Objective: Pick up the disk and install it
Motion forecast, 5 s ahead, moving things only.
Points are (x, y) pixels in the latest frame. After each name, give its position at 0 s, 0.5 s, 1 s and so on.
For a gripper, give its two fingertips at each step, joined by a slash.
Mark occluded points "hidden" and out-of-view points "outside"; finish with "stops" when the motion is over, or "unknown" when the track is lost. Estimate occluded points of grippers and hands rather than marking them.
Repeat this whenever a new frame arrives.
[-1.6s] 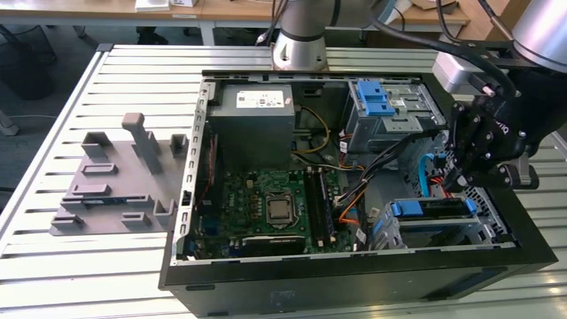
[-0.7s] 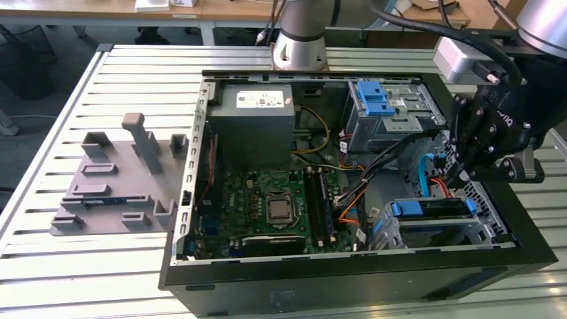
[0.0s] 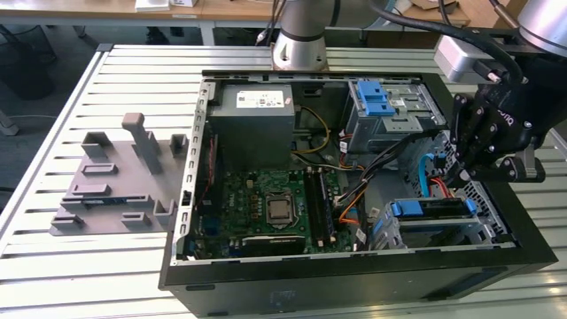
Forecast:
gripper: (453, 184)/(454, 184) (453, 184)/(453, 184) (448, 184)/(448, 184) (448, 182)/(448, 182) (450, 179)/(450, 179) (450, 179)/(450, 179) (445, 179)/(446, 179) (444, 177)/(445, 178) (445, 172)/(445, 173) (447, 169)/(447, 170) (444, 164)/(444, 165)

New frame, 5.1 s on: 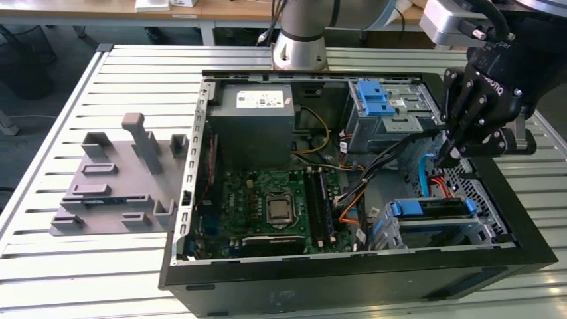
gripper: (443, 163)/(444, 163) (440, 157)/(441, 157) (439, 156)/(439, 156) (439, 156)/(440, 156) (439, 155)/(440, 156) (438, 153)/(440, 158) (436, 151)/(440, 160) (434, 150)/(440, 162) (432, 152)/(438, 165) (430, 155)/(436, 167) (432, 160)/(434, 165)

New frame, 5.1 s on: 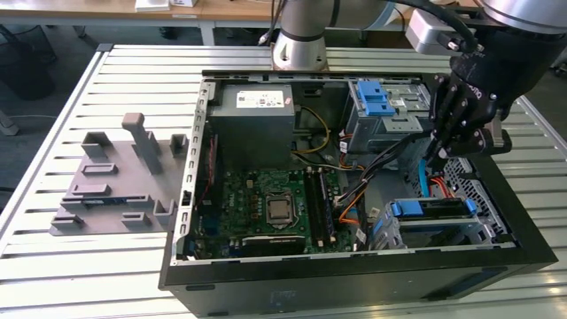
gripper: (432, 161)/(434, 165) (430, 159)/(432, 163) (430, 159)/(431, 162) (430, 158)/(431, 162) (428, 156)/(430, 160) (428, 158)/(430, 161) (428, 162)/(430, 166) (428, 162)/(430, 166) (427, 161)/(429, 165) (428, 166)/(429, 170) (428, 173)/(430, 177)

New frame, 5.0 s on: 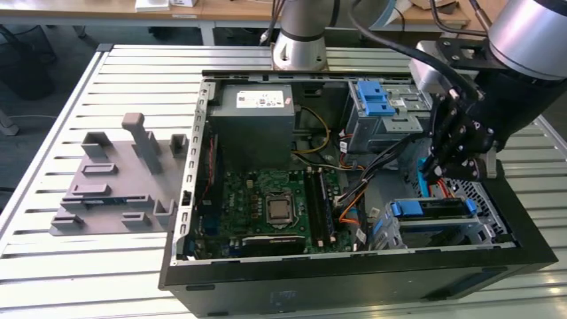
gripper: (428, 173)/(430, 177) (427, 177)/(429, 181) (427, 177)/(429, 181) (427, 181)/(429, 185) (429, 188)/(430, 192) (430, 193)/(431, 197) stops

